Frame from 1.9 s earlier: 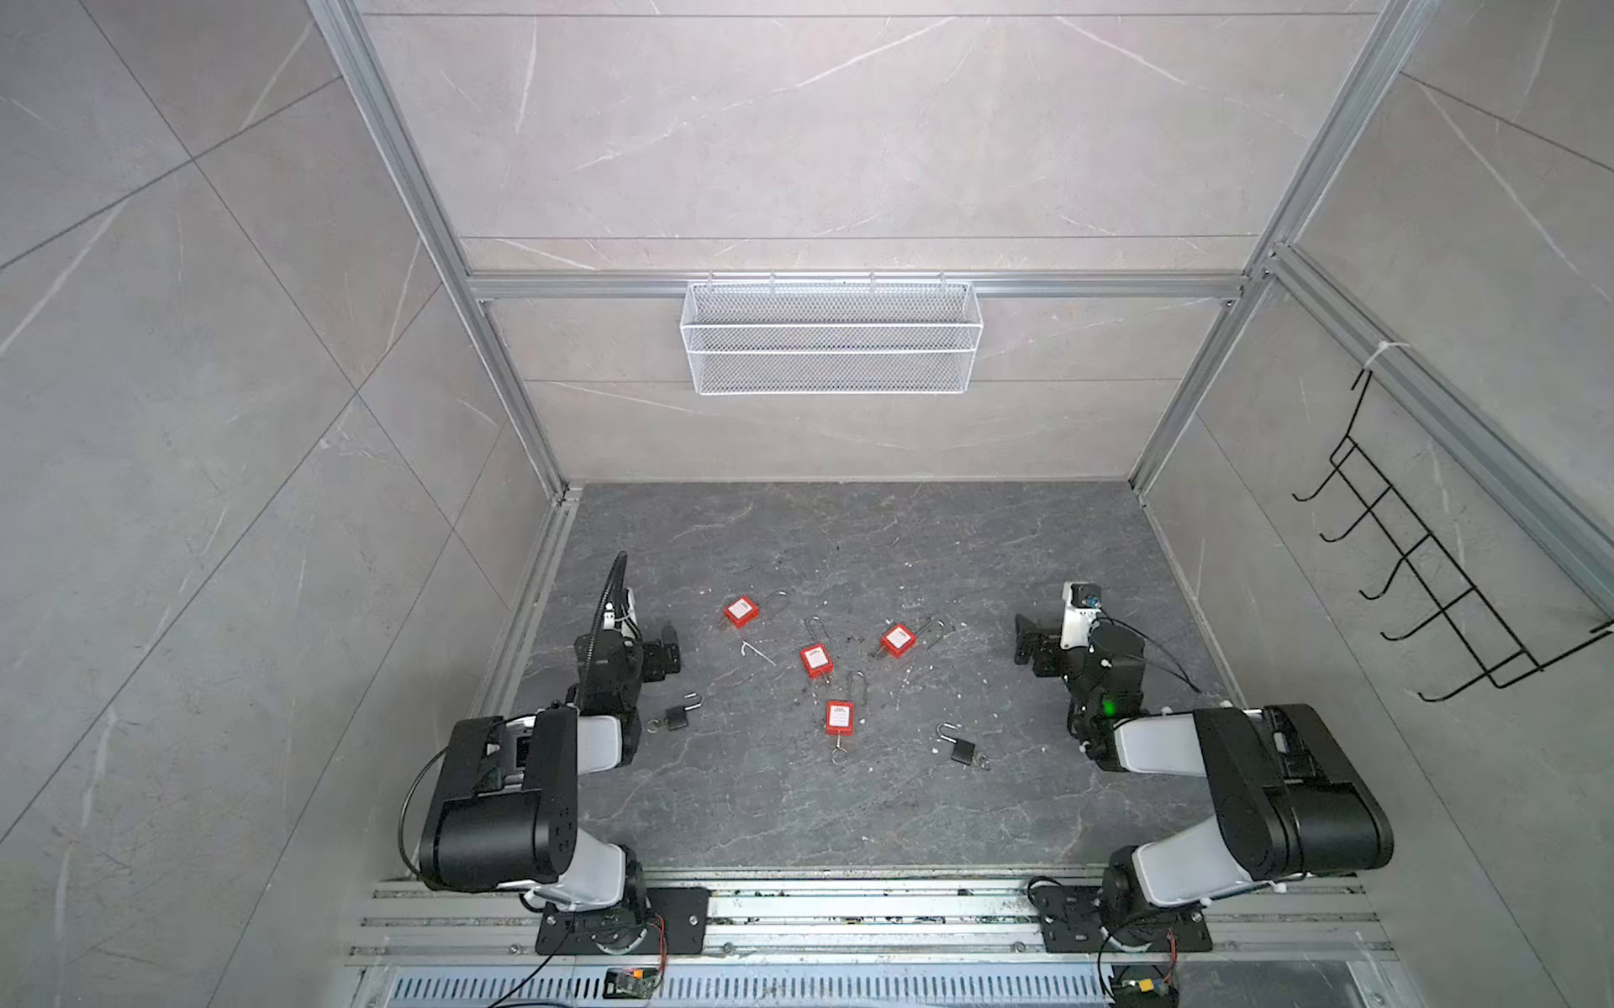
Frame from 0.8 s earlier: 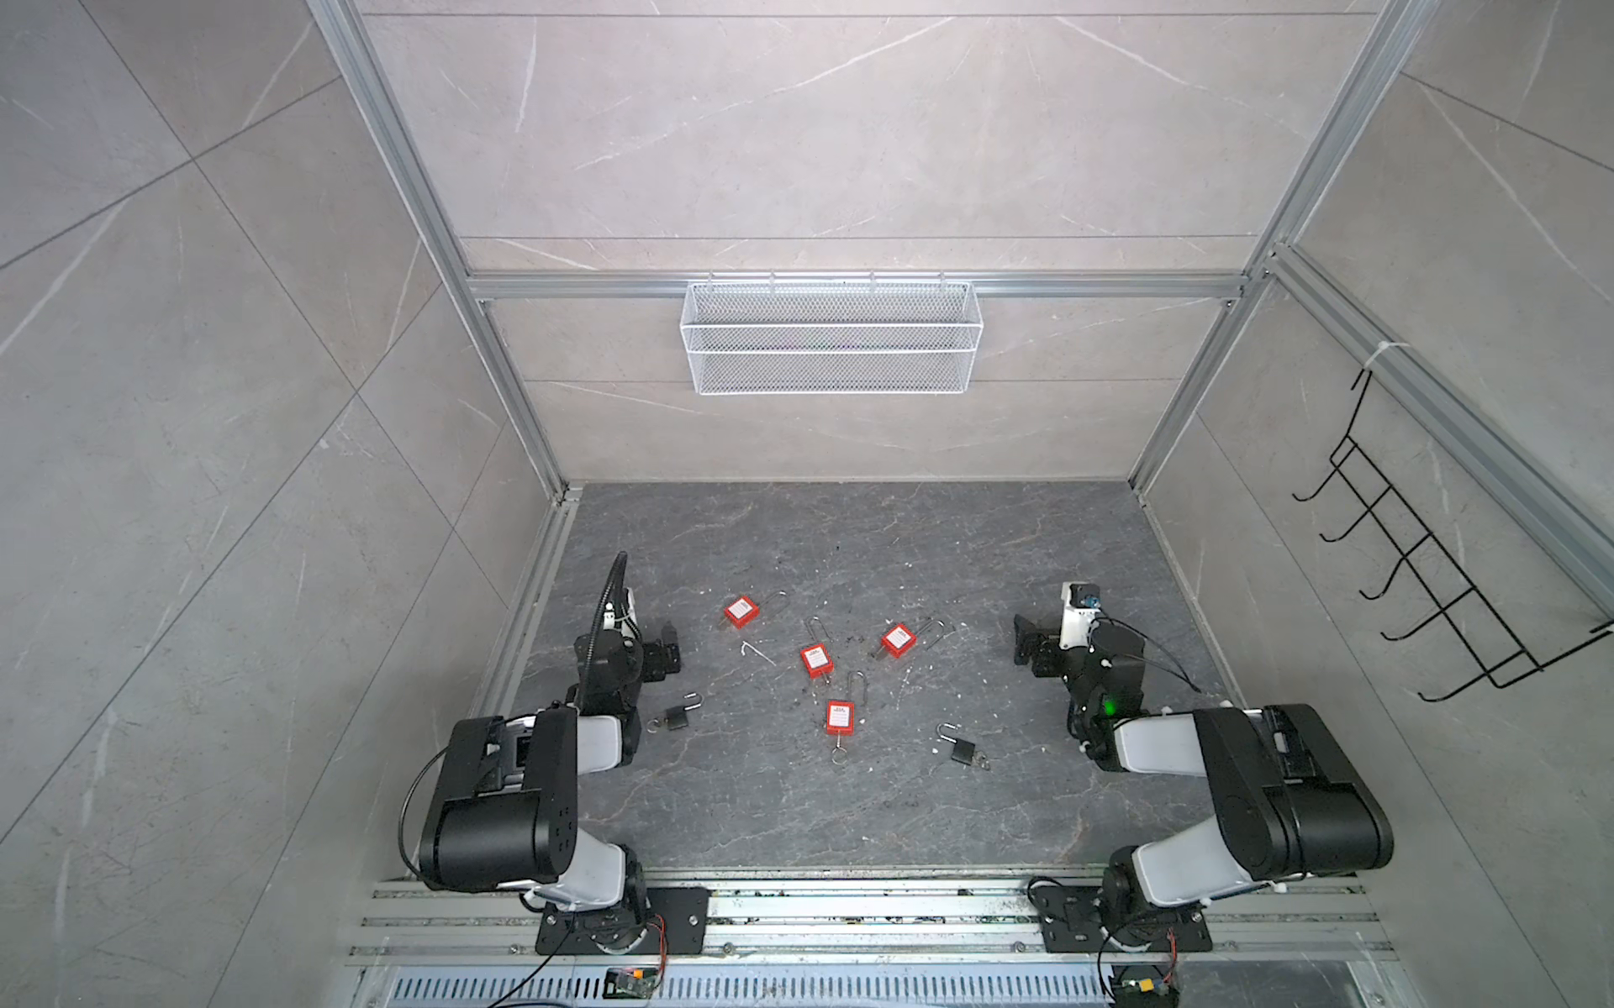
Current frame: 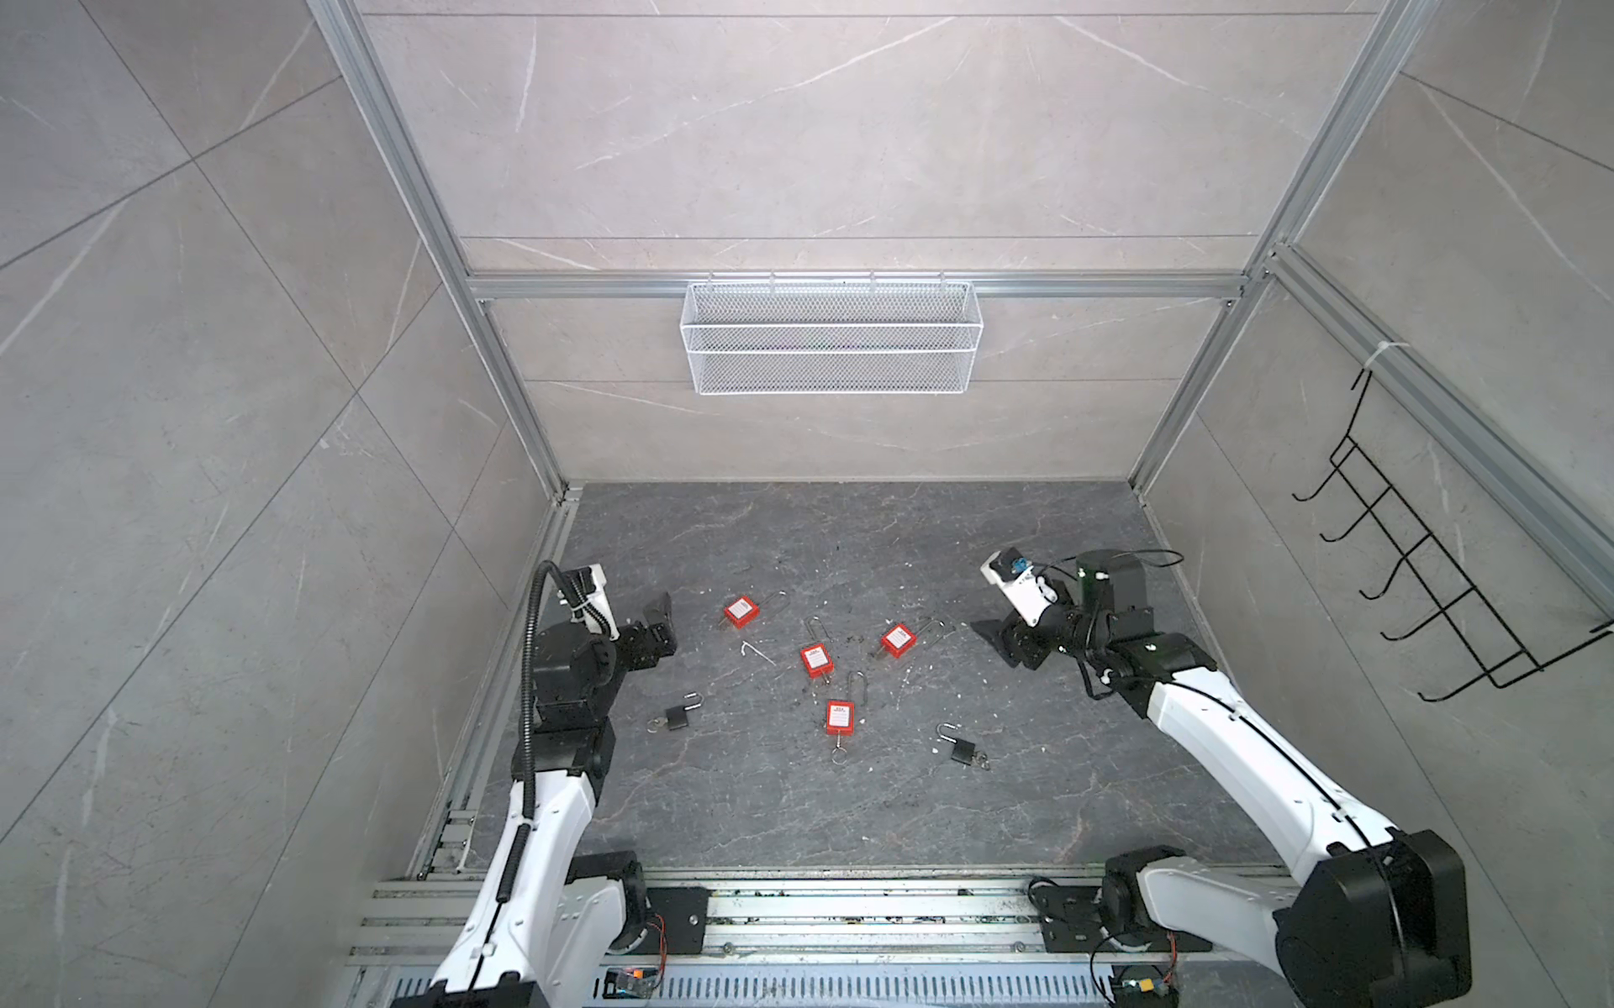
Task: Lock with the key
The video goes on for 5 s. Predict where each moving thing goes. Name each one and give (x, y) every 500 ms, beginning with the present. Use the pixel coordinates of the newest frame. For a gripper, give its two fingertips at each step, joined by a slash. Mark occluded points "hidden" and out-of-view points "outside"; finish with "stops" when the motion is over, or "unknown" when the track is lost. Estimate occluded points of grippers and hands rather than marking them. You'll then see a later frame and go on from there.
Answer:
small black padlock: (958, 748) (958, 748) (958, 748) (958, 748) (958, 748) (958, 748) (958, 748) (951, 741) (925, 728) (908, 717) (899, 715)
robot's left gripper: (606, 610)/(665, 597) (639, 634)/(693, 622) (655, 632)/(709, 622) (659, 634)/(714, 625) (661, 636)/(716, 627) (662, 637)/(717, 629) (666, 642)/(721, 633) (673, 640)/(728, 635) (724, 618)/(777, 649) (797, 639)/(815, 701) (856, 669)/(854, 716)
robot's right gripper: (974, 627)/(1002, 594) (969, 721)/(983, 680) (963, 755)/(973, 718) (966, 768)/(976, 732) (964, 772)/(974, 740) (964, 768)/(972, 742) (964, 767)/(971, 742) (959, 759)/(964, 739) (931, 738)/(932, 717) (910, 717)/(907, 695) (914, 733)/(911, 712)

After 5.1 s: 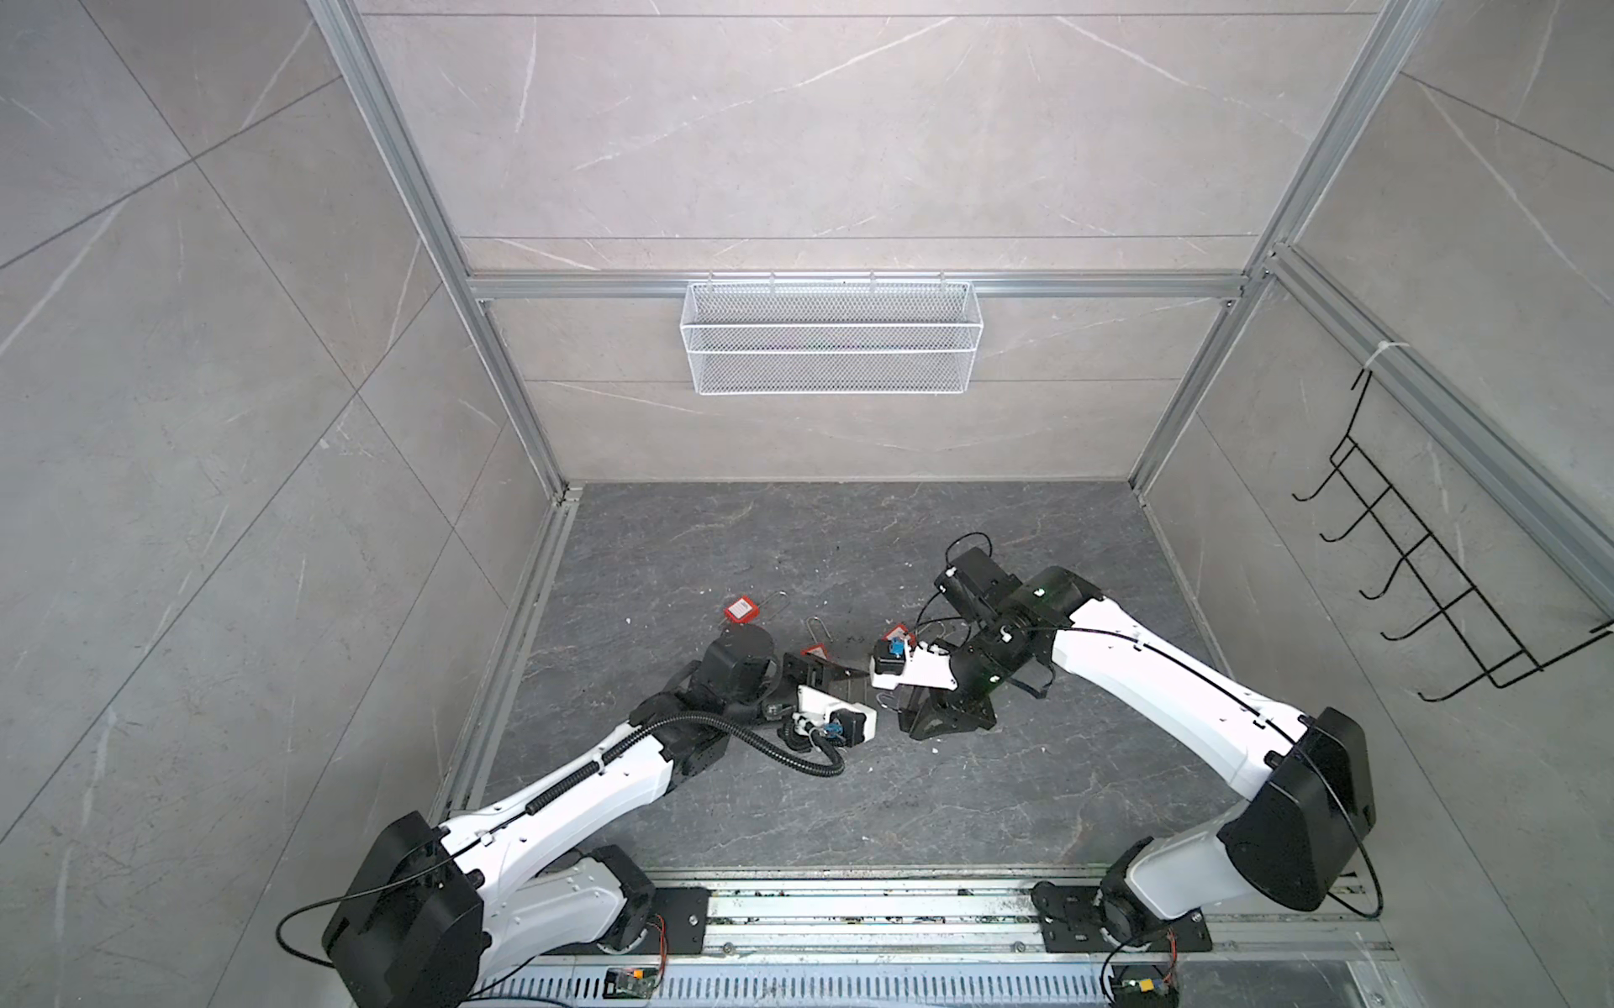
robot's left gripper: (866, 673)/(862, 716) (880, 691)/(875, 718) (889, 702)/(886, 715) (889, 710)/(888, 713) (876, 704)/(876, 707) (866, 697)/(866, 700) (869, 704)/(870, 707) (873, 707)/(874, 709) (875, 710)/(875, 713) (875, 712)/(875, 714) (861, 687)/(866, 712)
robot's right gripper: (915, 736)/(912, 716) (915, 739)/(911, 718) (918, 742)/(914, 722) (919, 745)/(914, 719) (927, 730)/(924, 690) (915, 710)/(916, 674) (896, 718)/(896, 691) (897, 720)/(897, 698) (898, 725)/(898, 705) stops

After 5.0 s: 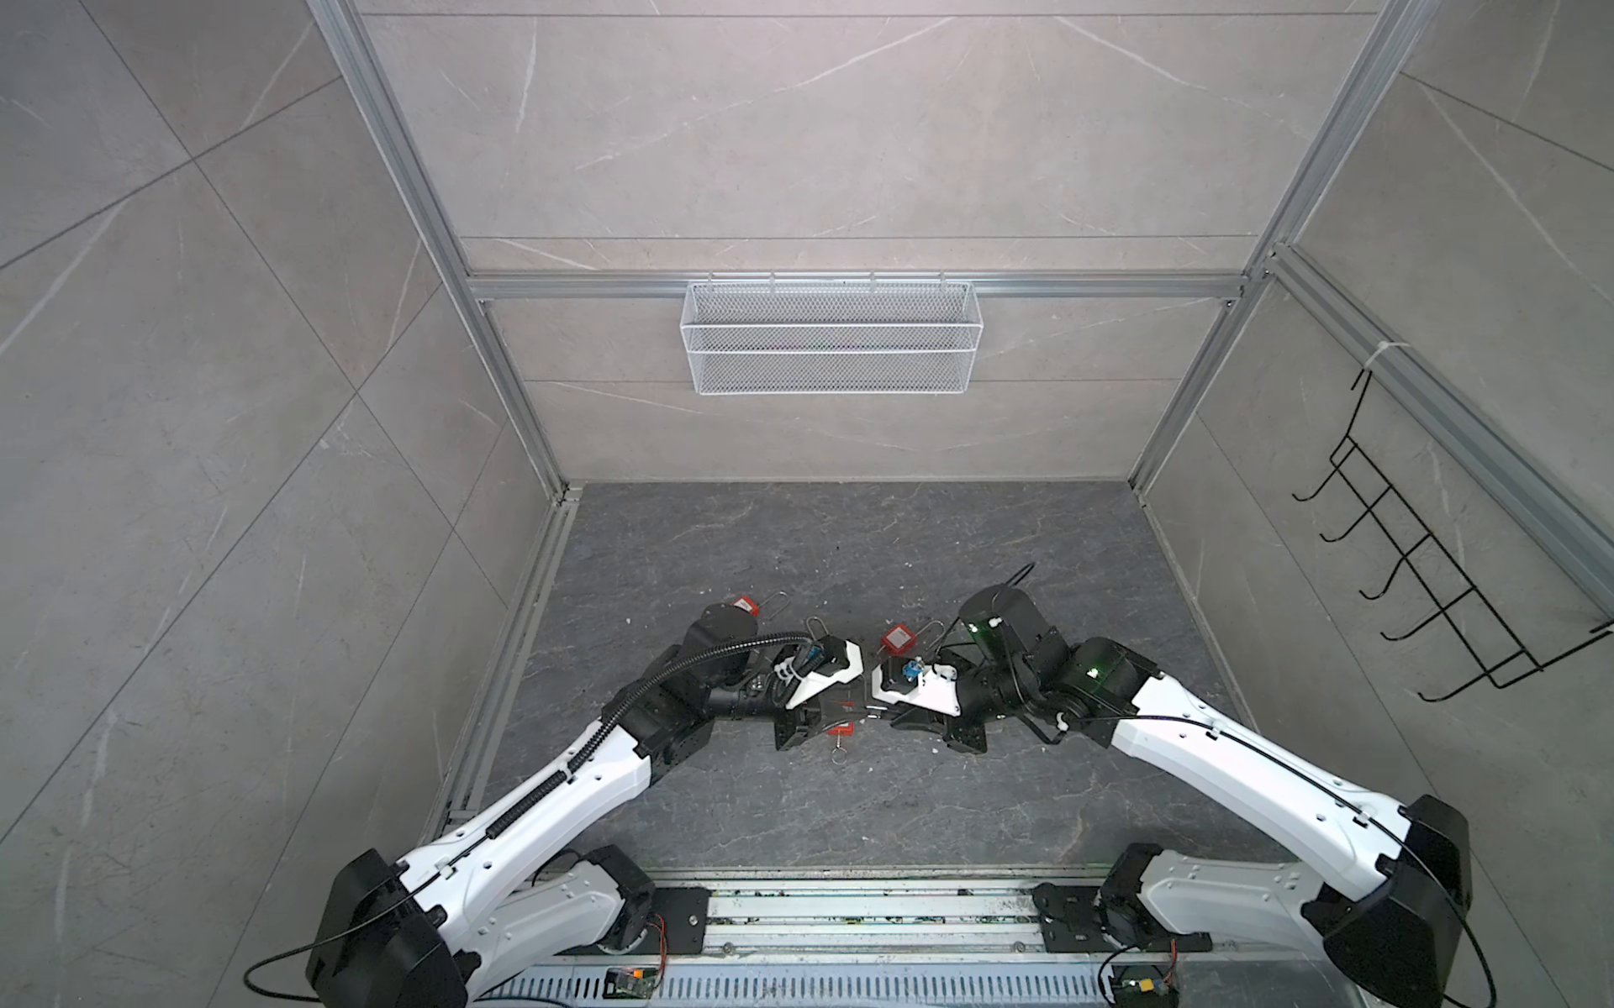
robot's right gripper: (894, 724)/(894, 714) (893, 721)/(893, 711) (893, 725)/(892, 714) (889, 722)/(889, 713) (895, 722)/(895, 712) (898, 722)/(898, 712) (896, 724)/(896, 714) (919, 727)/(920, 694) (912, 723)/(912, 705) stops

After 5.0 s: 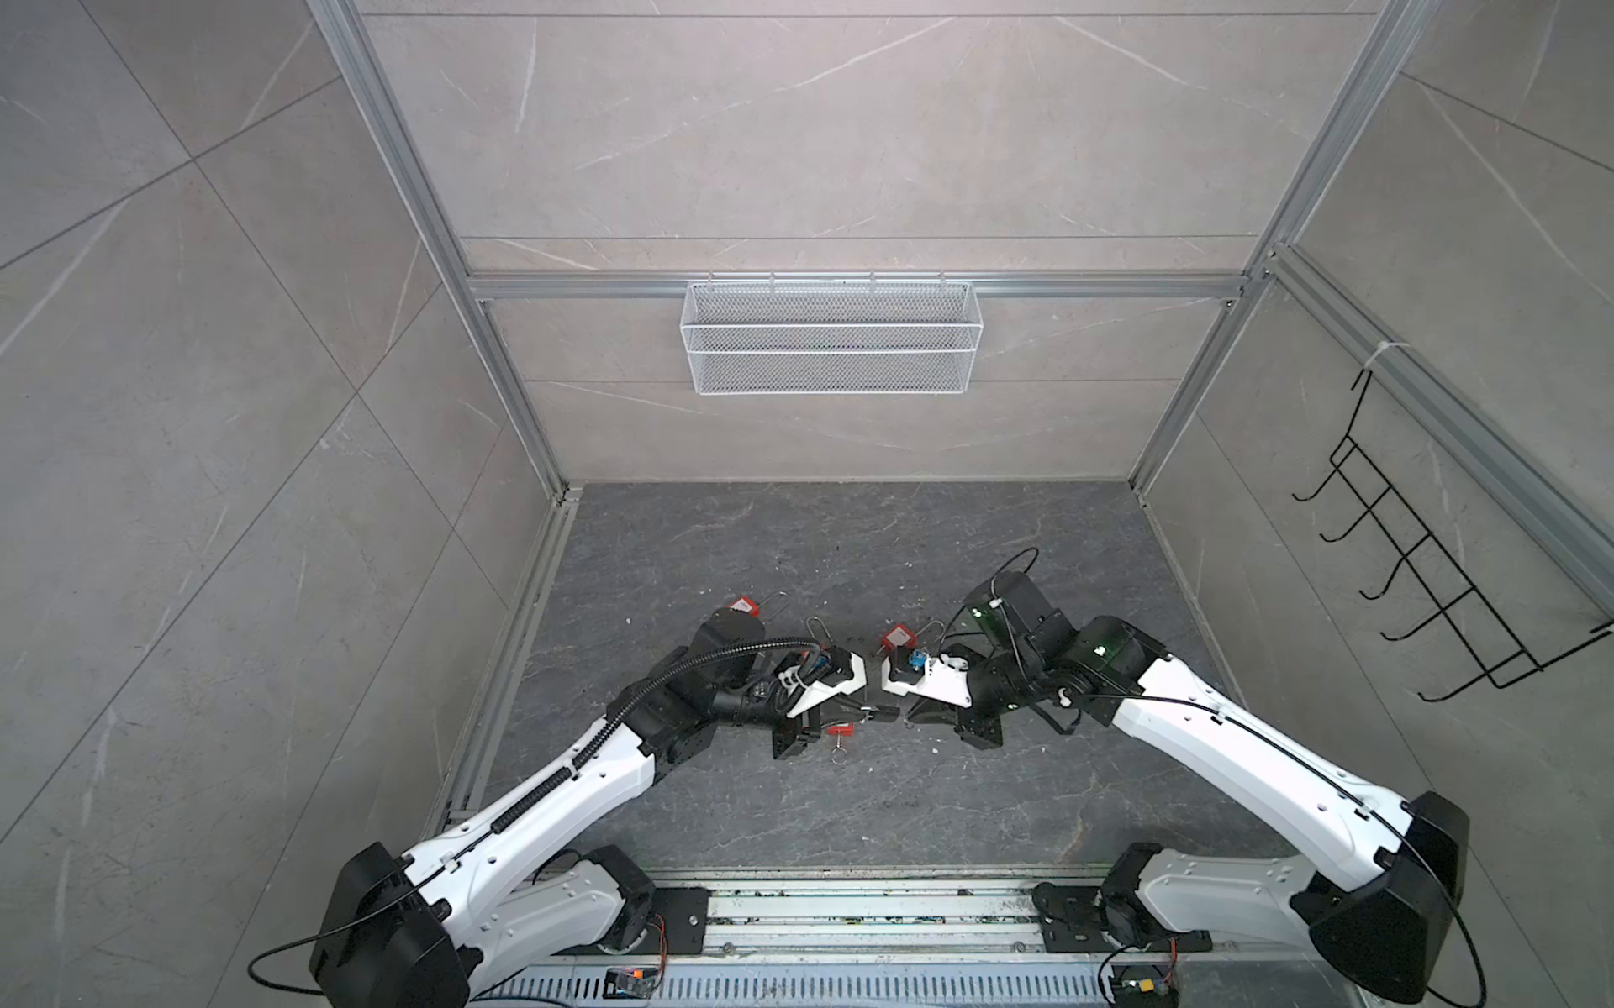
small black padlock: (880, 713) (883, 698) (910, 718) (918, 745) (920, 750) (918, 741) stops
small silver key: (908, 716) (973, 693) hidden hidden hidden hidden hidden hidden hidden hidden (941, 743)
robot's left gripper: (861, 711)/(861, 713) (867, 695)/(867, 697) (899, 713)/(899, 714) (915, 739)/(915, 740) (914, 742)/(914, 743) (916, 726)/(918, 734) (918, 708)/(923, 725) (901, 667)/(910, 686) (826, 632)/(842, 646) (800, 615)/(817, 627) (792, 628)/(809, 639)
robot's right gripper: (914, 718)/(914, 717) (977, 693)/(978, 692) (1029, 663)/(1029, 663) (1037, 666)/(1038, 666) (1036, 673)/(1037, 673) (1035, 671)/(1036, 670) (1040, 660)/(1041, 660) (1049, 647)/(1050, 647) (982, 703)/(983, 703) (948, 738)/(948, 738) (941, 739)/(954, 741)

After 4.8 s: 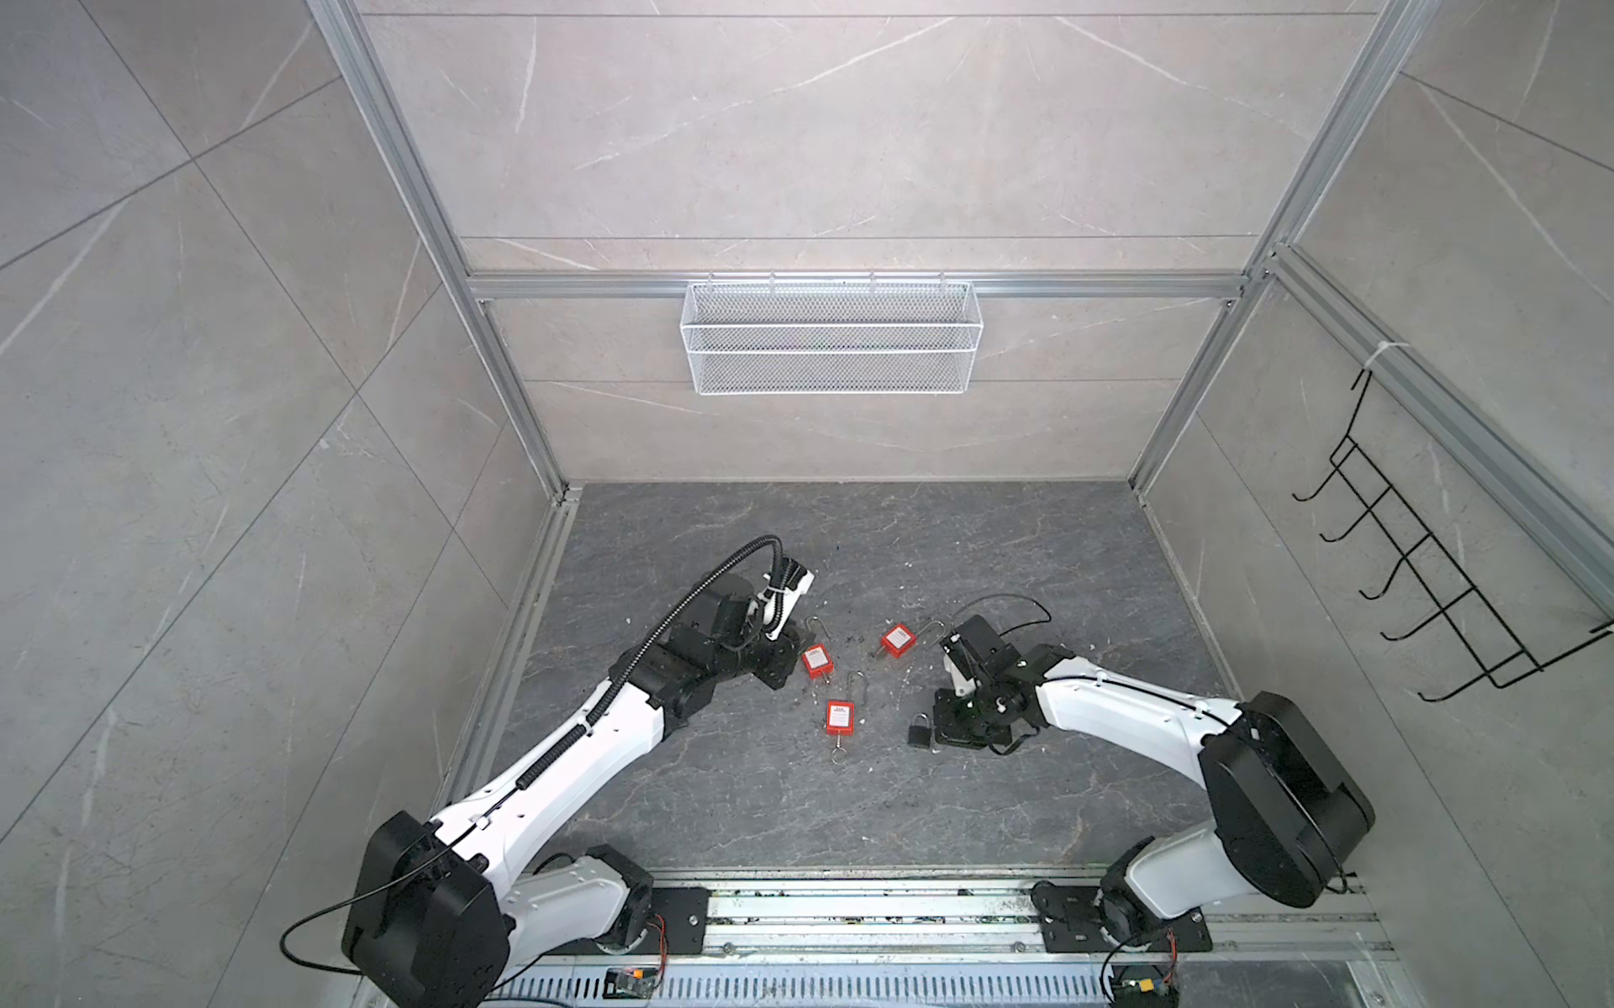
red padlock: (840, 711) (840, 711) (840, 711) (840, 711) (841, 712) (842, 713) (842, 713) (844, 709) (877, 694) (908, 693) (917, 704)
robot's left gripper: (795, 626)/(812, 637) (782, 628)/(800, 638) (754, 628)/(776, 634) (747, 635)/(769, 641) (742, 640)/(765, 646) (742, 641)/(764, 648) (740, 644)/(763, 650) (740, 645)/(763, 651) (757, 639)/(777, 652) (812, 655)/(819, 680) (870, 679)/(870, 704)
robot's right gripper: (942, 737)/(943, 737) (937, 712)/(961, 715) (846, 700)/(880, 699) (828, 713)/(865, 712) (824, 719)/(861, 717) (831, 724)/(862, 721) (832, 723)/(858, 721) (831, 726)/(855, 722) (874, 698)/(893, 682) (925, 720)/(931, 692) (930, 727)/(933, 697)

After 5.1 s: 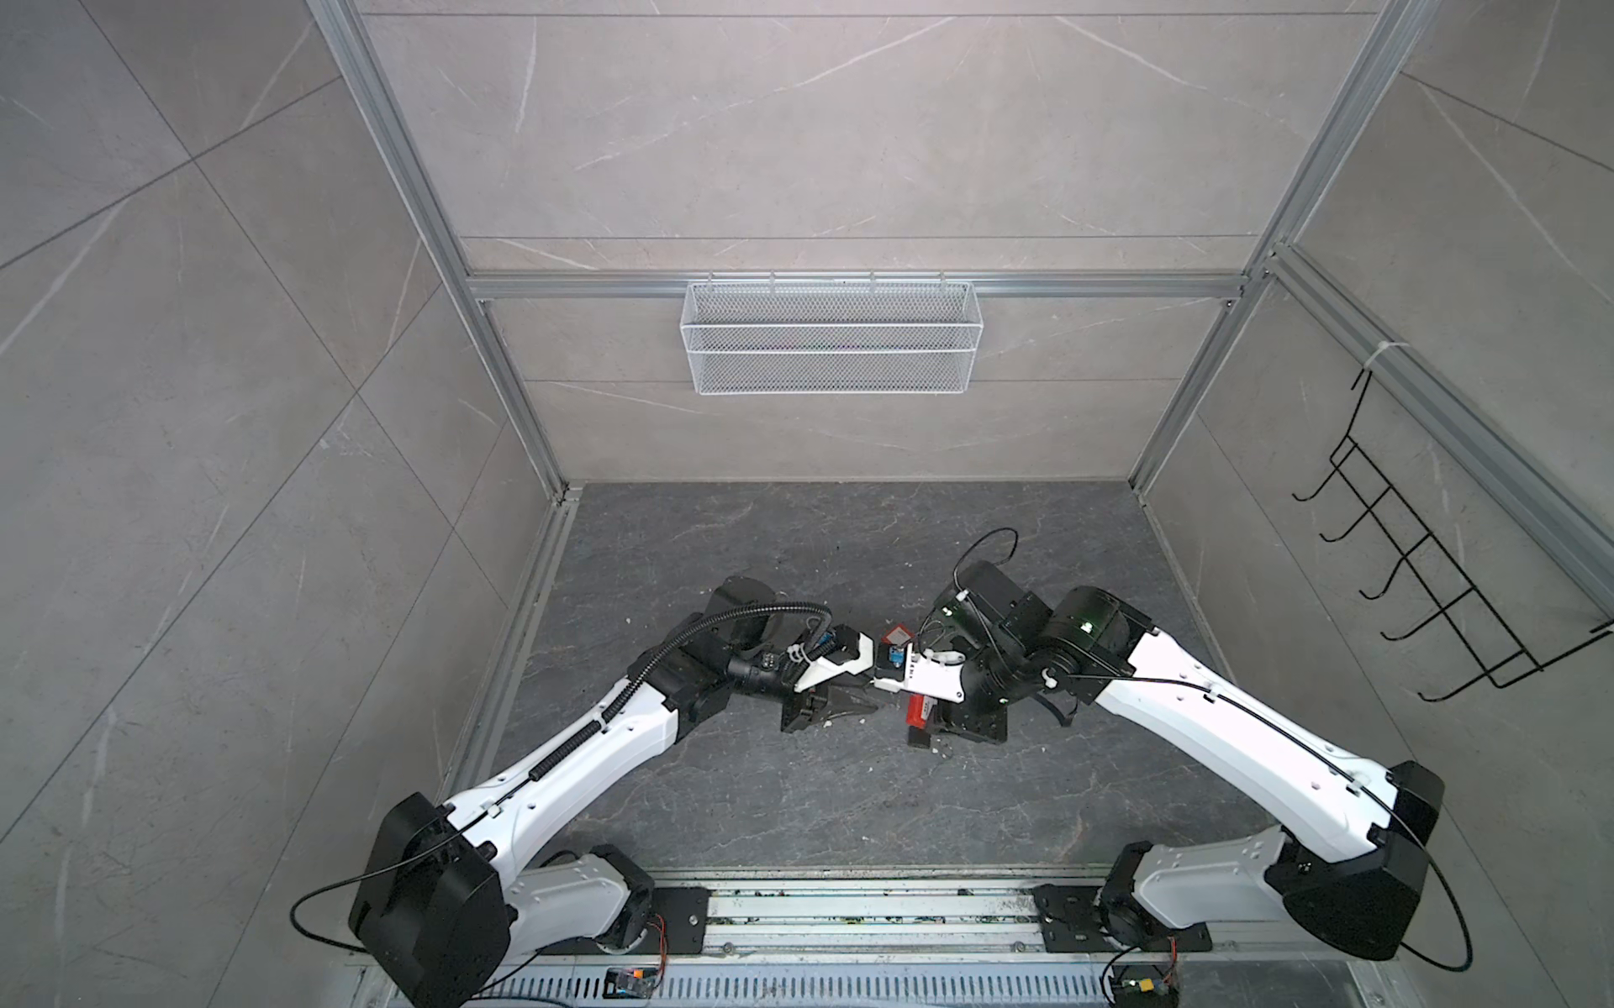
robot's left gripper: (873, 684)/(873, 707) (880, 695)/(880, 697) (887, 686)/(887, 688) (894, 692)/(894, 694) (897, 702)/(897, 704) (910, 715)/(910, 717) (918, 715)/(918, 717) (909, 708)/(909, 710) (884, 695)/(884, 697) stops
robot's right gripper: (931, 729)/(933, 699) (935, 737)/(936, 707) (941, 734)/(942, 686) (957, 730)/(957, 693) (951, 724)/(951, 710) (960, 741)/(959, 725) (953, 736)/(953, 720) (943, 736)/(944, 711) (977, 730)/(981, 693) (963, 735)/(966, 698) (954, 738)/(957, 698)

